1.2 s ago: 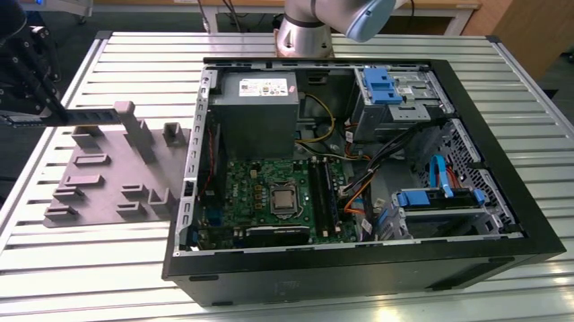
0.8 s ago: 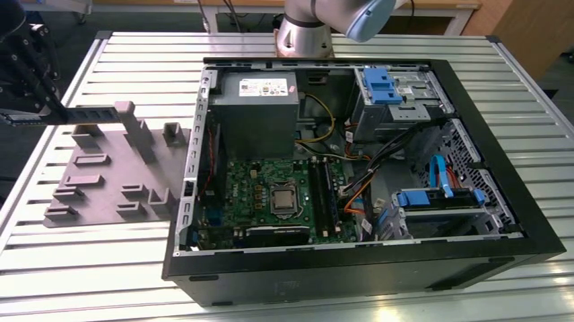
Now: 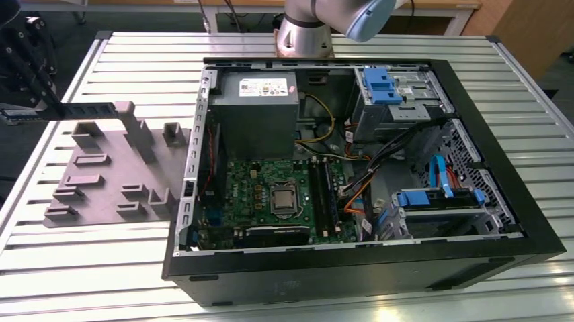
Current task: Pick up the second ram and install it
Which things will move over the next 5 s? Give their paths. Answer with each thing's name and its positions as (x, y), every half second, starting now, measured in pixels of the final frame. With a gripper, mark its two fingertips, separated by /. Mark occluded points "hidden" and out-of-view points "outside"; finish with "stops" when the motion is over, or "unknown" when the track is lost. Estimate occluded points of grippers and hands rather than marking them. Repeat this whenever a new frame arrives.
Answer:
blue RAM stick: (59, 112) (66, 112) (72, 111) (79, 111) (85, 111) (91, 111) (97, 111) (103, 111) (108, 110) (112, 110) (117, 110)
gripper: (62, 121)/(61, 123) (65, 121)/(64, 123) (73, 121)/(72, 123) (81, 120)/(80, 123) (88, 120)/(86, 123) (94, 120)/(93, 123) (99, 120)/(98, 123) (103, 120)/(102, 122) (107, 120)/(107, 122) (112, 120)/(111, 122) (116, 120)/(115, 122)

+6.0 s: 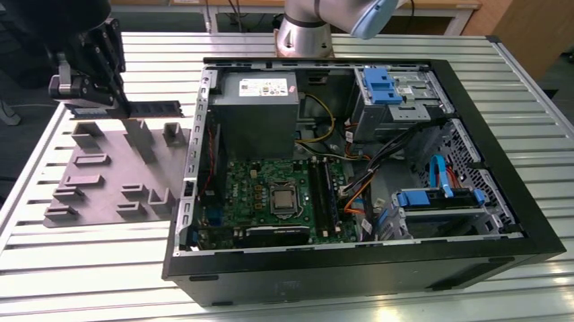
blue RAM stick: (126, 110) (130, 110) (135, 110) (141, 109) (147, 109) (152, 109) (165, 109) (181, 108) (196, 108) (211, 107) (227, 107)
gripper: (126, 120)/(126, 122) (131, 120)/(130, 122) (136, 119)/(135, 122) (141, 119)/(140, 122) (147, 119)/(146, 122) (152, 119)/(152, 122) (162, 119)/(161, 121) (177, 119)/(176, 121) (193, 118)/(193, 121) (208, 118)/(208, 121) (223, 118)/(223, 120)

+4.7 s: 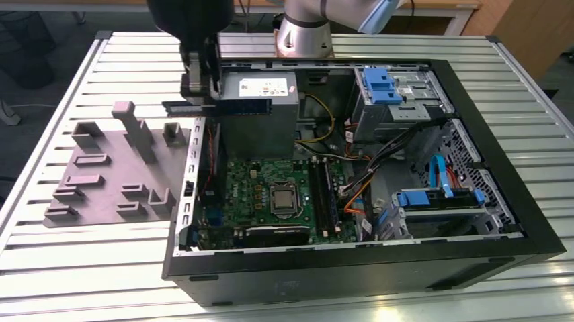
blue RAM stick: (217, 107) (233, 107) (247, 107) (260, 106) (274, 106) (288, 106) (302, 106) (316, 106) (331, 106) stops
gripper: (214, 118)/(214, 121) (229, 118)/(229, 120) (243, 118)/(243, 120) (256, 117)/(256, 120) (269, 117)/(269, 119) (282, 117)/(282, 119) (295, 116)/(295, 119) (309, 116)/(309, 119) (322, 116)/(322, 118) stops

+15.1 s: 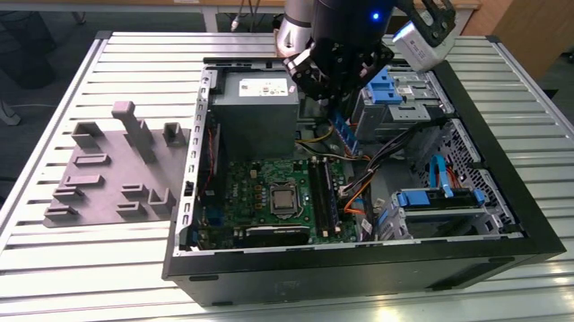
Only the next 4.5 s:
blue RAM stick: (334, 112) (333, 112) (333, 113) (332, 114) (332, 116) (332, 117) (332, 119) (332, 121) stops
gripper: (329, 119)/(326, 120) (329, 120)/(326, 120) (329, 120)/(326, 120) (329, 120)/(326, 121) (329, 122)/(326, 123) (329, 125)/(326, 125) (329, 126)/(326, 127) (328, 128)/(325, 128) stops

